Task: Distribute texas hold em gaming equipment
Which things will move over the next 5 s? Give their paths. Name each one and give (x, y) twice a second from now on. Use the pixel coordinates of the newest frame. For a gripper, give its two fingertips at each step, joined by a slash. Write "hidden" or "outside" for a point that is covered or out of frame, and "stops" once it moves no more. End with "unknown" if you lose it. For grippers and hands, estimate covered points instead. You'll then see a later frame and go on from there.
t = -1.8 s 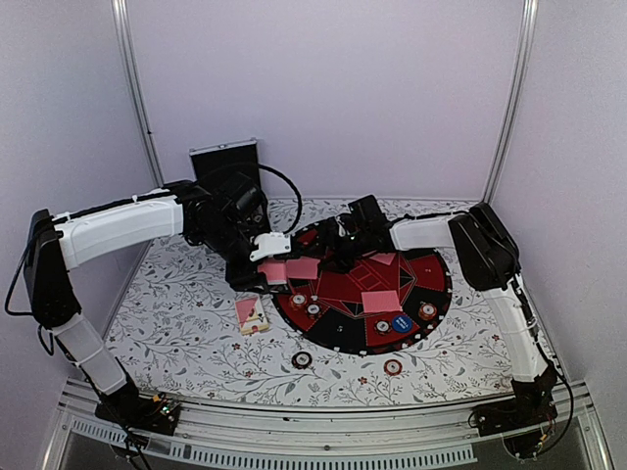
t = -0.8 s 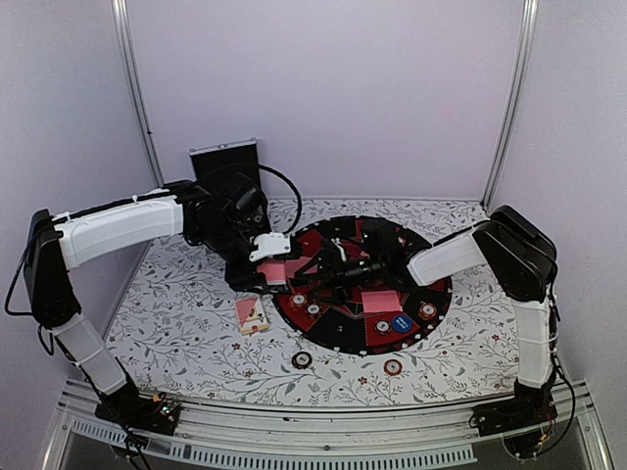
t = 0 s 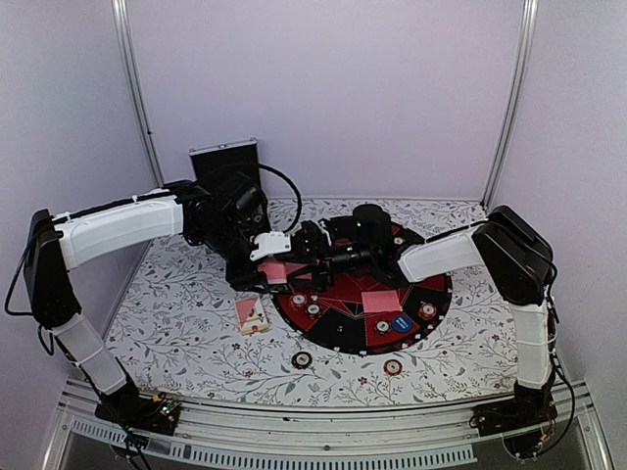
red-backed playing card: hidden hidden hidden (280, 270) (282, 268) (284, 268) (288, 267) (318, 256) (360, 244) (382, 247) (383, 253)
robot's right gripper: (279, 259)/(286, 281) (258, 264)/(265, 286) (254, 266)/(259, 286) (269, 265)/(273, 281) (282, 261)/(285, 274) (291, 259)/(293, 267) (299, 261)/(299, 262) (332, 245)/(332, 246) (386, 234)/(386, 235) (396, 249)/(396, 249) (397, 248)/(402, 257)

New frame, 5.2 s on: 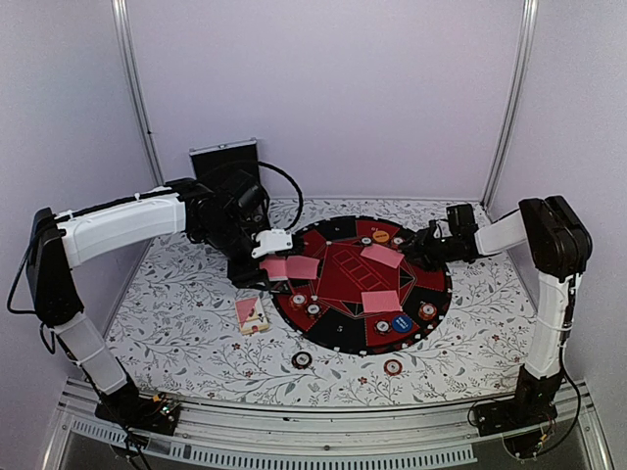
red-backed playing card: hidden hidden hidden hidden hidden hidden (277, 267) (283, 267) (290, 267) (297, 273) (315, 279)
robot's right gripper: (399, 246)/(407, 258) (375, 228)/(389, 246) (303, 267)/(314, 287) (280, 265)/(290, 287) (261, 262)/(270, 283) (251, 263)/(259, 284) (257, 265)/(263, 282) (268, 263)/(272, 277) (280, 261)/(283, 271) (288, 265)/(290, 270) (301, 268)/(303, 271)

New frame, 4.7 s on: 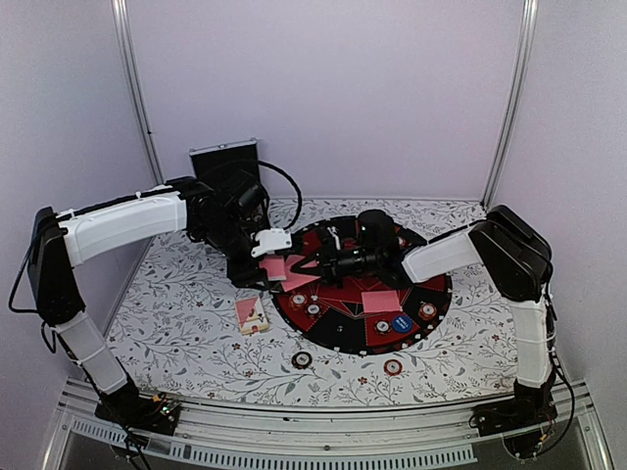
red-backed playing card: (300, 278) (329, 280) (364, 283) (381, 296) (380, 301) (380, 303) (380, 303) (380, 303) (382, 309) stops
robot's right gripper: (293, 269)/(294, 273) (328, 273)/(329, 276) (366, 277)/(366, 279) (383, 289)/(384, 291) (385, 288)/(390, 293) (396, 285)/(406, 291) (370, 268)/(384, 274) (367, 285)/(382, 290) (373, 291)/(387, 296) (363, 272)/(377, 277) (366, 285)/(379, 290)

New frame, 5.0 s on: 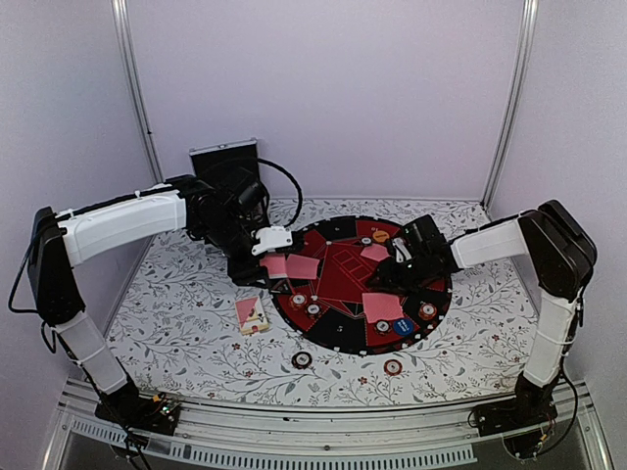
robot's right gripper: (366, 286)/(380, 291) (368, 286)/(384, 293) (307, 252)/(320, 269) (283, 257)/(294, 279) (290, 265)/(302, 287) (293, 259)/(304, 282) (277, 252)/(286, 275) (259, 255)/(266, 279) (253, 262)/(261, 286) (260, 263)/(267, 283) (269, 262)/(275, 277)

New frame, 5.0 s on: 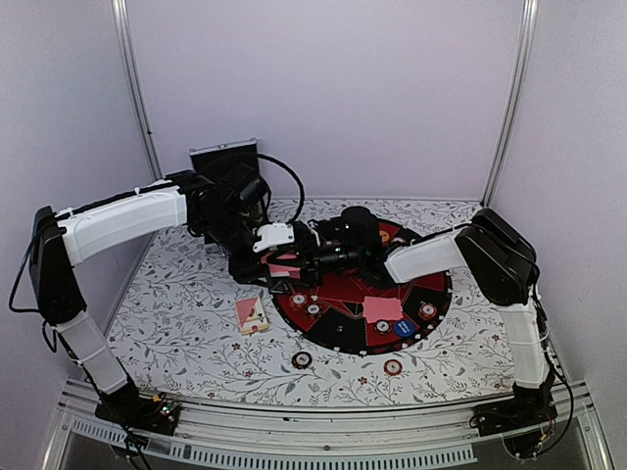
red-backed card with black pips: (282, 262) (288, 263) (297, 263) (316, 259) (344, 238) (362, 224) hidden hidden hidden hidden hidden
robot's right gripper: (270, 261)/(276, 276) (279, 260)/(283, 271) (290, 260)/(292, 265) (319, 253)/(320, 255) (348, 214)/(349, 214) (353, 219)/(353, 219) (344, 238)/(344, 237) (340, 249)/(342, 246) (328, 264)/(347, 249) (324, 269)/(352, 255) (343, 256)/(371, 256)

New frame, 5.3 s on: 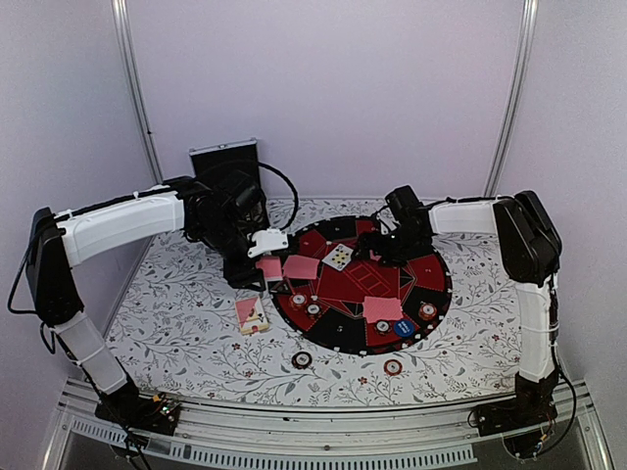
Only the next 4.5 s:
red-backed playing card: hidden hidden hidden hidden hidden hidden hidden (279, 264) (291, 264) (301, 264)
robot's right gripper: (351, 259)/(378, 264) (357, 249)/(383, 257) (354, 243)/(379, 253) (302, 256)/(319, 274) (280, 259)/(291, 281) (255, 262)/(266, 284) (254, 264)/(263, 284) (269, 261)/(274, 272) (281, 257)/(285, 265) (296, 261)/(297, 264)

